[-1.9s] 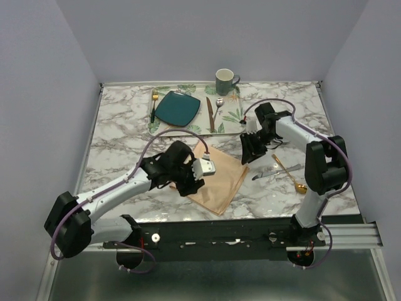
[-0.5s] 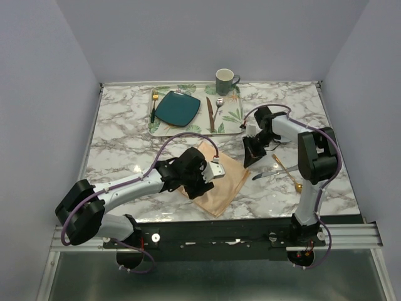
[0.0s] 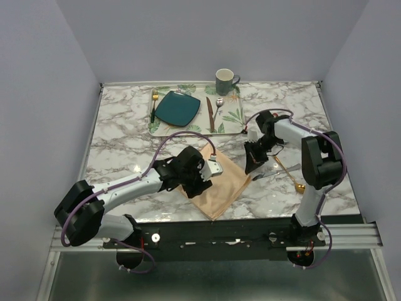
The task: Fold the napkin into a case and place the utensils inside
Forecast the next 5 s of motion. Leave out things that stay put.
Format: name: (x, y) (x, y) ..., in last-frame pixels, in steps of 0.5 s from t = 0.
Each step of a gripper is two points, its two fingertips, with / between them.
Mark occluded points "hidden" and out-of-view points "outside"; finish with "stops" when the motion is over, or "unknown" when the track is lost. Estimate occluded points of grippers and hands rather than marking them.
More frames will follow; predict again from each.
peach cloth napkin: (212, 181) (212, 183) (208, 177) (205, 172) stops
robot's left gripper: (197, 182)/(201, 194) (199, 190)/(203, 202) (194, 186)/(197, 193) (202, 187)/(205, 197) (202, 198)/(204, 208) (204, 197)/(206, 206) (204, 196)/(206, 205) (205, 200)/(205, 202) (206, 199)/(206, 199) (204, 198)/(204, 198) (202, 201)/(202, 201)

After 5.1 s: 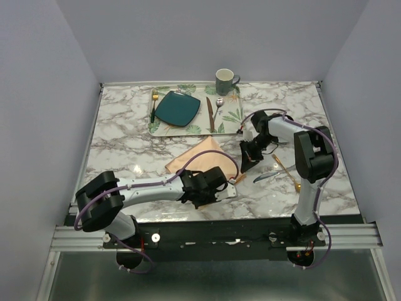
peach cloth napkin: (206, 172) (206, 172) (206, 173) (209, 179) stops
robot's left gripper: (202, 201)/(202, 201) (198, 186)/(202, 200) (183, 160)/(191, 169) (175, 156)/(186, 163) (166, 120)/(182, 134) (187, 140)/(199, 142) (196, 152)/(204, 145) (198, 160)/(205, 150) (194, 159)/(200, 149) (183, 162)/(188, 152) (181, 161)/(188, 152)
robot's right gripper: (242, 172)/(242, 172) (242, 174)/(244, 174) (242, 175)/(243, 175) (243, 193)/(246, 192) (236, 143)/(249, 131) (214, 118)/(223, 108) (209, 143)/(214, 146) (205, 146)/(211, 151) (208, 147)/(215, 153) (209, 148)/(215, 153) (218, 164)/(224, 167)

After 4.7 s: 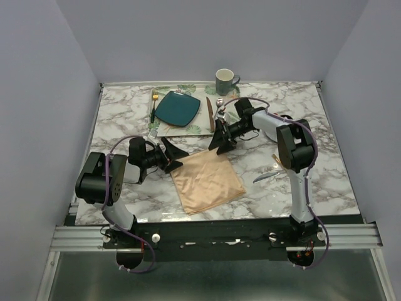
robot's left gripper: (182, 162)/(188, 153) (181, 163)/(188, 154) (179, 167)/(187, 159) (178, 151)/(191, 157) (183, 170)/(188, 188) (185, 177)/(187, 191) (186, 206)/(181, 218) (189, 213)/(184, 223) (189, 216)/(187, 220) (191, 213)/(191, 213) (199, 178)/(199, 178)
robot's right gripper: (209, 149)/(216, 154) (222, 180)/(229, 184) (227, 185)/(234, 189) (232, 177)/(239, 176) (231, 167)/(240, 164) (223, 168)/(226, 167) (219, 170)/(222, 168) (219, 170)/(221, 167) (219, 169)/(221, 167) (216, 170)/(222, 165) (222, 156)/(232, 151)

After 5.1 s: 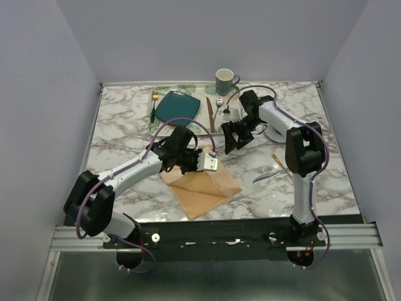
robot's left gripper: (202, 169)/(202, 169) (210, 149)/(210, 149) (209, 150)/(209, 151) (186, 128)/(193, 137) (188, 173)/(194, 174) (188, 172)/(194, 171) (185, 172)/(190, 169) (183, 171)/(189, 168) (183, 169)/(188, 167) (195, 154)/(195, 155) (186, 170)/(186, 170)
robot's right gripper: (226, 153)/(236, 150) (233, 159)/(237, 158) (232, 161)/(237, 160) (227, 166)/(231, 164) (206, 186)/(210, 183) (206, 186)/(211, 185) (216, 184)/(220, 186) (223, 185)/(228, 187) (227, 181)/(234, 182) (235, 178)/(241, 176) (234, 176)/(242, 175)

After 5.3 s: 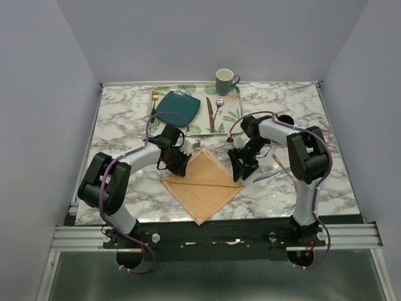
robot's left gripper: (185, 175)/(185, 175) (185, 175)/(185, 175) (186, 174)/(186, 174) (206, 168)/(208, 174) (231, 192)/(232, 197) (232, 194)/(233, 198) (233, 195)/(233, 195) (230, 188)/(230, 188) stops
robot's right gripper: (235, 181)/(243, 179) (236, 185)/(241, 185) (234, 181)/(239, 182) (240, 180)/(249, 182) (240, 177)/(248, 181) (239, 177)/(248, 181) (238, 179)/(248, 184) (235, 179)/(245, 186) (232, 174)/(240, 181) stops

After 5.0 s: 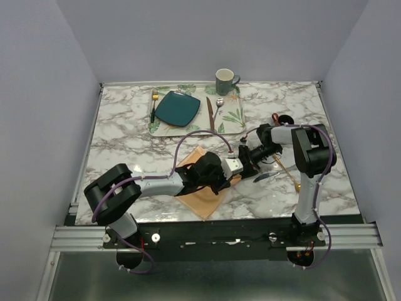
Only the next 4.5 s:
robot's left gripper: (230, 186)/(230, 186) (229, 187)/(229, 187) (228, 183)/(228, 183) (230, 181)/(230, 181) (232, 180)/(232, 180) (231, 181)/(231, 181) (230, 183)/(230, 183) (202, 155)/(207, 159) (190, 173)/(191, 174) (192, 176)/(193, 178)
robot's right gripper: (233, 174)/(238, 179) (236, 176)/(237, 177) (233, 168)/(240, 178) (235, 171)/(242, 181) (234, 172)/(241, 181) (236, 175)/(240, 180) (239, 177)/(239, 177) (242, 178)/(242, 178) (241, 177)/(241, 177) (241, 173)/(241, 173)

